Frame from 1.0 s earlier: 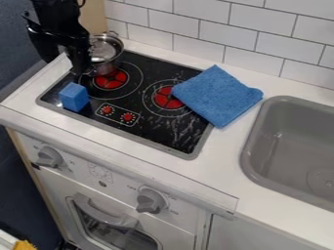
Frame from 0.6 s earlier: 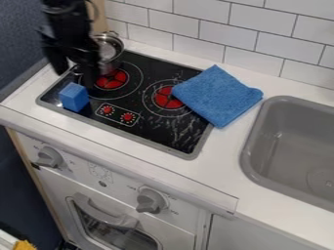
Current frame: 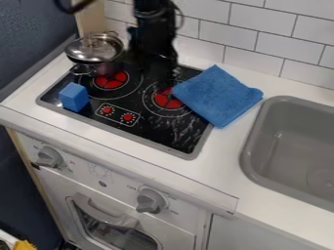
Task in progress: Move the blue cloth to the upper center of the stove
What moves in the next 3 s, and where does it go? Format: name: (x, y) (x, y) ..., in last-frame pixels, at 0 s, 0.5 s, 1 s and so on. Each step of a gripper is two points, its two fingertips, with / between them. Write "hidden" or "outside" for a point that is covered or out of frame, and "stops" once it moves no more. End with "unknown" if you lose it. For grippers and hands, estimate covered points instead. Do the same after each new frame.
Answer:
blue cloth: (217, 96) (217, 96) (218, 97) (212, 91) (205, 86) (195, 81) (165, 77)
steel pot with lid: (95, 54) (95, 54) (95, 54) (95, 54) (95, 54) (92, 55) (76, 57)
black robot gripper: (142, 72)/(166, 88) (172, 77)/(193, 94) (184, 85)/(203, 104) (174, 81)/(194, 96) (165, 77)/(186, 87) (151, 72)/(173, 79) (122, 68)/(142, 77)

